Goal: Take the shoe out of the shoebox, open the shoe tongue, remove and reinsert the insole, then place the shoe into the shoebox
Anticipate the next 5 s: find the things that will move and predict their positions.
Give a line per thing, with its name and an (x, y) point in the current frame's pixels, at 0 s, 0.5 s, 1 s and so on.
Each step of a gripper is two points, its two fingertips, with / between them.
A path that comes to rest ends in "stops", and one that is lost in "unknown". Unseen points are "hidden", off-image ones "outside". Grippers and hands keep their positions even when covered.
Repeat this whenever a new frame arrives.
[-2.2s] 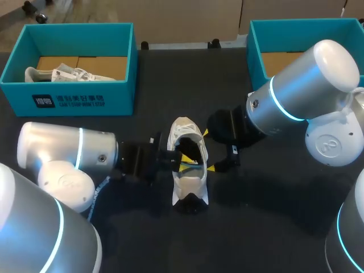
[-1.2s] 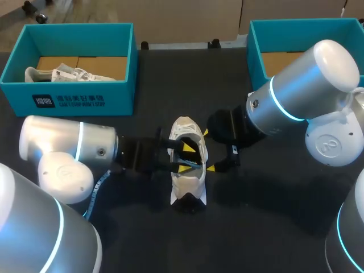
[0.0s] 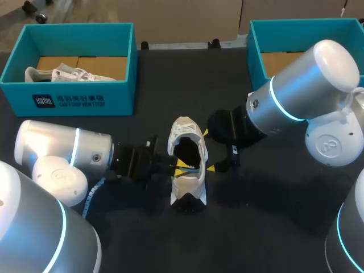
robot's left gripper: (187, 167)/(187, 169) (191, 156)/(188, 171) (189, 151)/(185, 171) (184, 146)/(180, 168) (177, 138)/(168, 160) (172, 127)/(156, 153) (173, 122)/(151, 147) (174, 122)/(151, 146) (185, 134)/(158, 153) (191, 140)/(160, 154) (183, 143)/(168, 145)
robot's right gripper: (210, 169)/(207, 139) (210, 169)/(207, 139) (210, 169)/(207, 139) (210, 169)/(207, 139) (210, 169)/(207, 139) (213, 167)/(210, 138) (231, 160)/(227, 131) (252, 148)/(246, 119) (270, 133)/(261, 104) stops

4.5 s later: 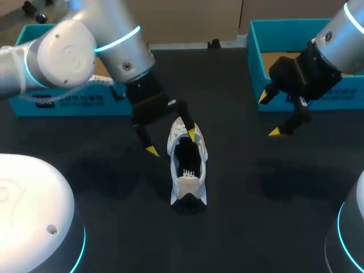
robot's left gripper: (191, 140)/(160, 154) (183, 143)/(168, 145) (178, 154)/(177, 154) (185, 163)/(184, 163) (189, 171)/(189, 171) (190, 169)/(189, 169) (189, 173)/(189, 173) (190, 176)/(189, 176) (191, 183)/(190, 183) (193, 182)/(192, 183) (191, 177)/(191, 177)

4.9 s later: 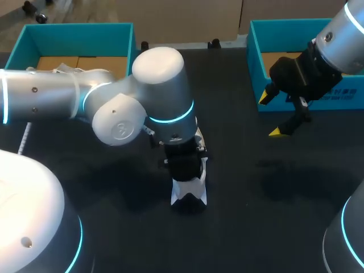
robot's left gripper: (192, 182)/(191, 182) (189, 160)/(189, 160) (188, 154)/(183, 155) (199, 153)/(171, 158) (201, 152)/(170, 157) (200, 145)/(170, 151) (203, 137)/(173, 141) (194, 125)/(169, 129) (192, 129)/(180, 130) (191, 133)/(179, 133) (189, 137)/(176, 136)

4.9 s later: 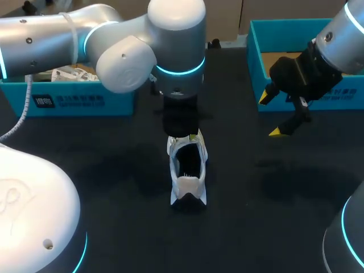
robot's left gripper: (189, 137)/(176, 136) (193, 138)/(179, 137) (194, 142)/(180, 140) (195, 141)/(180, 139) (189, 142)/(184, 142) (190, 142)/(183, 142) (192, 147)/(182, 147) (188, 147)/(177, 149) (191, 139)/(177, 143) (191, 130)/(163, 146) (182, 128)/(160, 150)

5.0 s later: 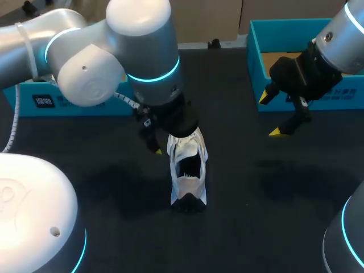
white sneaker: (188, 164) (188, 164) (188, 164) (188, 164) (188, 164) (187, 163) (184, 155) (176, 139) (169, 124) (161, 109) (151, 95)
robot's left gripper: (182, 128)/(160, 150) (173, 133)/(164, 163) (175, 160)/(171, 193) (177, 172)/(177, 205) (187, 179)/(188, 210) (191, 185)/(192, 208) (189, 194)/(189, 202) (179, 185)/(180, 193) (170, 160)/(170, 168) (162, 136)/(162, 144) (159, 134)/(158, 142)

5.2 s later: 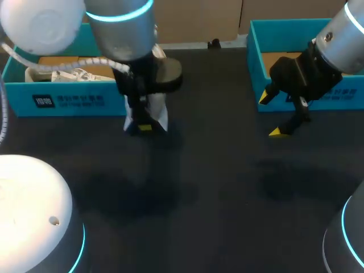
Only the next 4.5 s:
white sneaker: (147, 89) (113, 68) (73, 56) (52, 47) (37, 34) (32, 27) (30, 22) (25, 11) (25, 5) (31, 3)
robot's left gripper: (150, 123)/(149, 131) (112, 100)/(111, 107) (70, 85)/(70, 91) (45, 76)/(44, 82) (21, 61)/(19, 66) (22, 57)/(20, 62) (19, 53)/(16, 59) (14, 41)/(11, 46) (13, 33)/(10, 37) (19, 28)/(17, 33)

